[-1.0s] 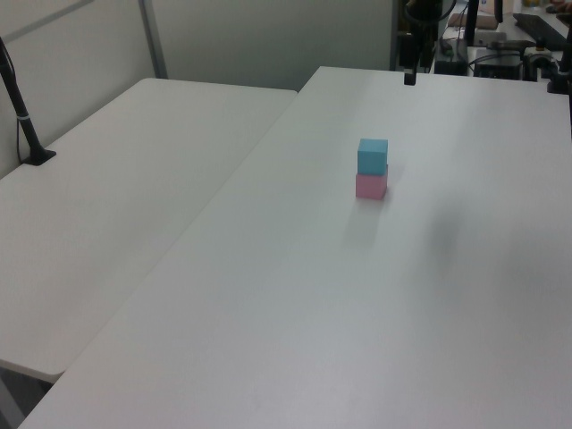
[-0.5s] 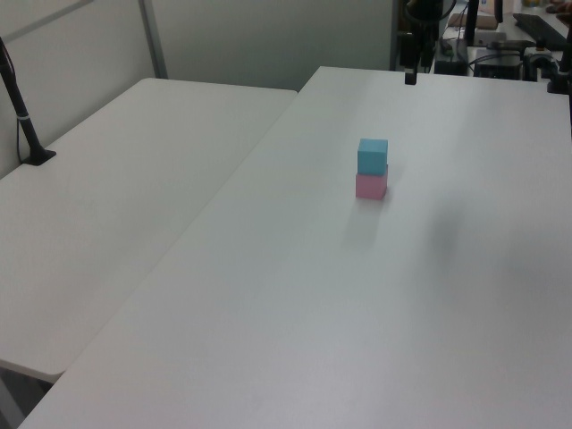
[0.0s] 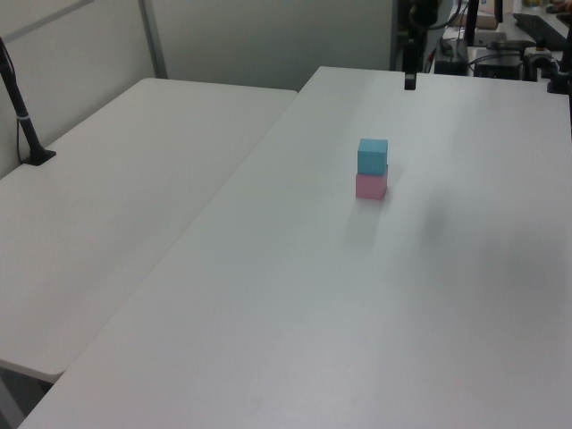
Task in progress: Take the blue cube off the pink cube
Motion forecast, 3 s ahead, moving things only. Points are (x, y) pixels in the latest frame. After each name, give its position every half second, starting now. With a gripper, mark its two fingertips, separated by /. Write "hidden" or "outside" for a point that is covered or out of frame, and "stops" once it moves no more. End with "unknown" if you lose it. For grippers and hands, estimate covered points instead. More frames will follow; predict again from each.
blue cube: (373, 156) (373, 156) (373, 156) (372, 156) (368, 166) (361, 207) (362, 231)
gripper: (417, 75)/(411, 93) (388, 120)/(382, 140) (384, 132)/(379, 151) (377, 149)/(373, 166) (373, 154)/(369, 167) (365, 210)/(360, 226) (363, 192)/(355, 218)

